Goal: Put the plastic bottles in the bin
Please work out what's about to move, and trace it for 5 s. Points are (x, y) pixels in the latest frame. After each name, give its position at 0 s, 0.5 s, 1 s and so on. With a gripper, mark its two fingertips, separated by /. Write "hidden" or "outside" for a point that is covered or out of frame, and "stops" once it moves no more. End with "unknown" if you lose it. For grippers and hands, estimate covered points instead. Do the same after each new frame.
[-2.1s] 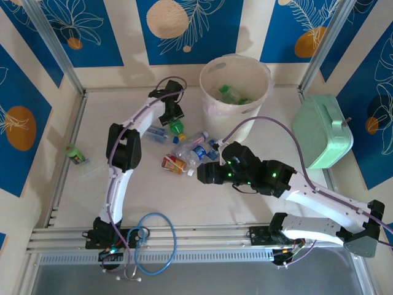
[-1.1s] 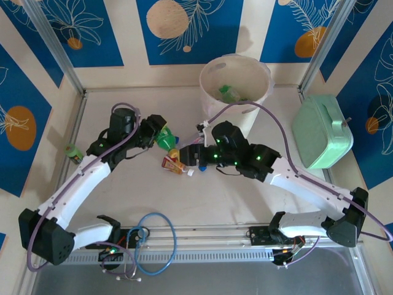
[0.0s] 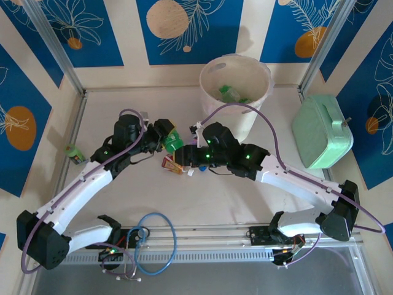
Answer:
green bottle with yellow cap: (173, 141) (173, 141) (179, 132) (217, 79) (241, 64) (248, 75) (244, 93) stops
robot's left gripper: (170, 136)/(175, 127) (169, 138)/(175, 125) (146, 129)/(163, 116) (138, 138)/(157, 129) (143, 143)/(161, 136) (143, 146)/(161, 139) (142, 148)/(161, 140) (140, 151)/(159, 140) (145, 135)/(162, 124) (148, 133)/(163, 122) (145, 138)/(159, 128)
robot's right gripper: (175, 156)/(183, 155) (177, 155)/(182, 155) (185, 150)/(190, 150) (220, 95)/(226, 96) (239, 84)/(244, 86) (245, 80)/(255, 86) (246, 82)/(258, 88) (215, 135)/(226, 133) (195, 169)/(206, 164) (190, 172)/(202, 168) (193, 171)/(205, 168)

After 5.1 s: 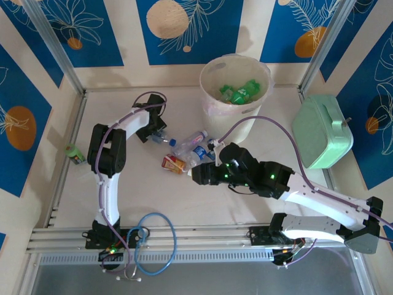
clear bluish bottle with blue cap: (159, 136) (156, 137) (154, 137) (155, 140) (160, 146) (165, 151) (165, 151) (166, 151) (179, 130) (201, 94) (222, 65)
robot's left gripper: (146, 138)/(158, 129) (144, 140)/(153, 134) (146, 133)/(155, 125) (148, 136)/(154, 126) (161, 145)/(165, 136) (163, 144)/(167, 135) (162, 145)/(167, 136) (162, 145)/(167, 136) (155, 149)/(165, 132) (139, 141)/(156, 130) (143, 148)/(160, 139)
robot's right gripper: (193, 171)/(204, 168) (194, 171)/(205, 169) (192, 172)/(203, 169) (174, 163)/(187, 161) (169, 160)/(180, 159) (169, 162)/(180, 162) (169, 167)/(178, 166) (170, 167)/(177, 167) (173, 168)/(179, 167) (189, 135)/(194, 135) (220, 90)/(226, 92)

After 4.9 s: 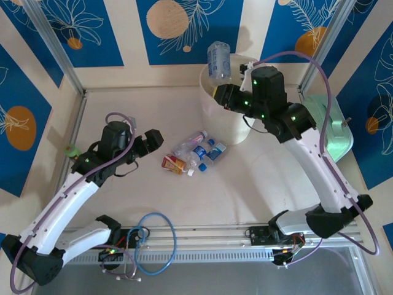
clear bluish bottle with blue cap: (219, 65) (225, 77) (221, 95) hidden (217, 94) stops
bottle with red and orange label: (176, 165) (176, 165) (176, 165) (176, 165) (176, 165) (176, 165) (176, 165) (175, 165) (174, 165) (177, 156) (183, 148)
robot's left gripper: (143, 146)/(160, 137) (143, 150)/(160, 142) (143, 151)/(161, 142) (146, 160)/(163, 153) (155, 175)/(170, 165) (159, 176)/(173, 165) (163, 175)/(177, 162) (168, 172)/(180, 161) (167, 170)/(177, 162) (171, 152)/(180, 144) (180, 147)/(187, 139)
robot's right gripper: (217, 92)/(223, 94) (226, 88)/(232, 91) (220, 85)/(230, 90) (206, 119)/(217, 118) (208, 164)/(218, 162) (206, 169)/(216, 168) (206, 170)/(216, 169) (207, 169)/(217, 169) (208, 170)/(219, 169) (201, 171)/(211, 170) (190, 167)/(201, 166)

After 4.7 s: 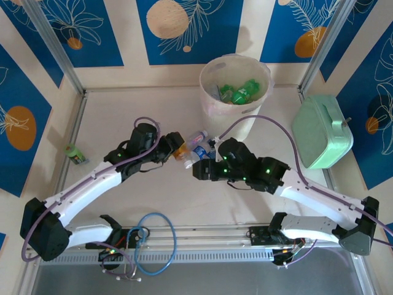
bottle with red and orange label: (180, 151) (185, 146) (187, 146) (187, 147) (211, 102) (234, 74) (230, 83) (220, 96) stops
robot's left gripper: (176, 149)/(183, 141) (182, 146)/(189, 138) (185, 147)/(192, 139) (180, 147)/(192, 135) (148, 133)/(167, 125) (149, 144)/(171, 140) (151, 149)/(173, 146) (152, 150)/(174, 148) (160, 154)/(180, 152) (164, 146)/(185, 148) (167, 145)/(187, 148)
robot's right gripper: (194, 169)/(205, 168) (189, 165)/(200, 164) (190, 161)/(198, 161) (191, 162)/(196, 162) (208, 126)/(214, 126) (234, 88)/(239, 90) (237, 83)/(247, 88) (230, 104)/(240, 106) (220, 158)/(230, 157) (220, 166)/(230, 166) (217, 166)/(227, 166)

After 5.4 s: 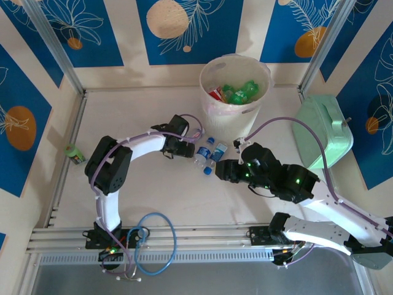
clear bottle with pink label and white cap: (189, 143) (189, 142) (188, 137) (188, 131) (191, 132) (195, 137) (197, 138) (214, 118) (241, 84) (239, 67) (239, 68)
robot's left gripper: (171, 149)/(189, 153) (175, 147)/(190, 151) (175, 151)/(185, 154) (173, 146)/(183, 148) (182, 150)/(190, 156) (185, 152)/(192, 160) (184, 151)/(192, 160) (174, 144)/(191, 157) (162, 150)/(182, 157) stops
robot's right gripper: (217, 166)/(227, 165) (216, 165)/(226, 165) (216, 165)/(226, 164) (220, 146)/(231, 146) (213, 119)/(223, 122) (206, 116)/(217, 119) (206, 115)/(212, 117) (223, 93)/(228, 95) (265, 60)/(269, 64) (266, 52)/(269, 57) (251, 45)/(261, 56)

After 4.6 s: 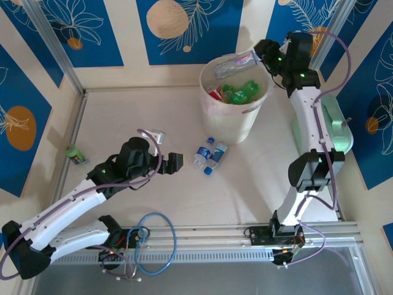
clear bottle with pink label and white cap: (238, 65) (239, 69) (241, 73) (242, 77) stops
Pepsi bottle with blue label: (203, 153) (203, 153) (203, 153) (203, 153) (203, 153) (202, 152) (203, 150) (204, 148) (204, 148) (204, 148) (205, 144)
robot's left gripper: (161, 150)/(181, 156) (164, 152)/(184, 157) (179, 156)/(195, 159) (190, 156)/(205, 160) (191, 157)/(205, 160) (193, 160)/(204, 162) (192, 156)/(202, 160) (194, 155)/(204, 163) (194, 155)/(203, 163) (194, 155)/(203, 163) (192, 152)/(205, 164)
robot's right gripper: (258, 47)/(264, 56) (253, 49)/(263, 59) (249, 113)/(260, 116) (251, 159)/(261, 162) (246, 158)/(255, 161) (245, 158)/(254, 160) (240, 148)/(250, 151) (225, 128)/(235, 133) (216, 125)/(226, 130) (214, 126)/(222, 129) (215, 126)/(220, 128)

